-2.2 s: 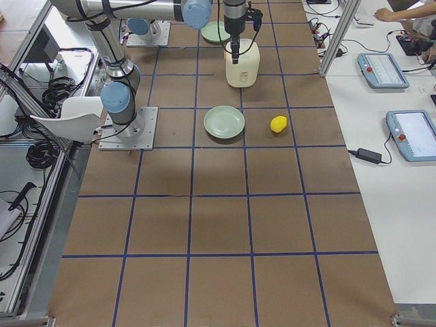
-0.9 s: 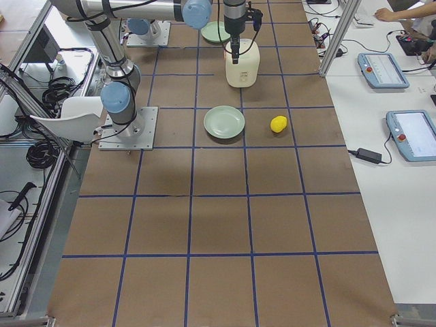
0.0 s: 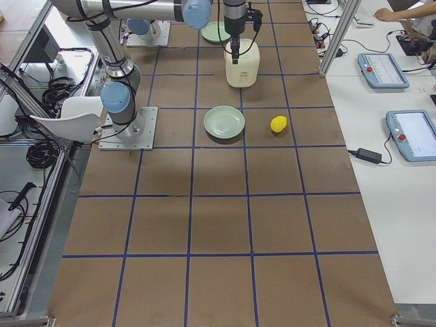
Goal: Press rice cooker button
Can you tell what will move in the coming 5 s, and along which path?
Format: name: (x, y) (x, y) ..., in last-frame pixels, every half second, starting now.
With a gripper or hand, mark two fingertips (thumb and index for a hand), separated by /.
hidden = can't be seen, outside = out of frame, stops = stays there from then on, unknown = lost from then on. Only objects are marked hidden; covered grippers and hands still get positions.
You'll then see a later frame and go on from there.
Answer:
robot's right gripper: (235, 50)/(236, 64) (235, 49)/(236, 63) (235, 49)/(236, 63) (235, 49)/(236, 63) (235, 49)/(236, 63) (235, 49)/(236, 63) (236, 49)/(236, 63) (236, 48)/(237, 62) (238, 46)/(238, 60) (246, 44)/(245, 58) (243, 50)/(243, 54)

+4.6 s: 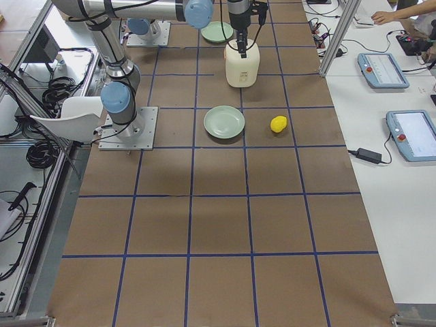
robot's right gripper: (245, 44)/(244, 58) (243, 51)/(243, 53) (246, 47)/(246, 47) (251, 48)/(251, 48) (250, 51)/(250, 51) (246, 53)/(246, 54) (246, 54)/(246, 55) (245, 56)/(245, 56) (245, 57)/(245, 57) (245, 56)/(245, 56) (246, 48)/(246, 48)

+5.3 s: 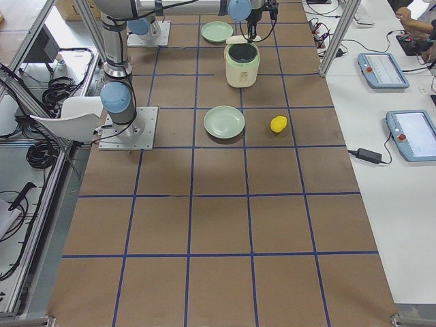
white rice cooker lid: (243, 40) (242, 27) stops
person's hand: (399, 11)/(396, 13) (416, 25)/(413, 27) (418, 24)/(416, 27) (419, 20)/(417, 24) (421, 19)/(419, 23) (423, 19)/(421, 22) (413, 15)/(410, 18) (399, 12)/(396, 12) (386, 8)/(382, 7) (384, 9)/(380, 8) (381, 11)/(377, 11)
robot's right gripper: (250, 40)/(250, 42) (260, 29)/(260, 42) (256, 36)/(256, 51) (248, 44)/(247, 60) (250, 48)/(250, 63) (252, 48)/(252, 63) (255, 44)/(256, 59) stops

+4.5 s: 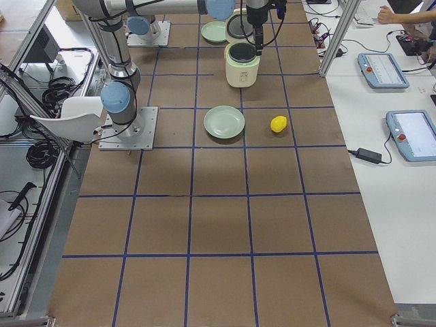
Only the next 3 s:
person's hand: (384, 9)/(380, 7) (381, 11)/(377, 10) (378, 13)/(374, 13) (375, 14)/(371, 16) stops
robot's right gripper: (258, 42)/(260, 55) (255, 42)/(257, 56) (252, 44)/(254, 58) (245, 46)/(247, 60) (242, 47)/(244, 62) stops

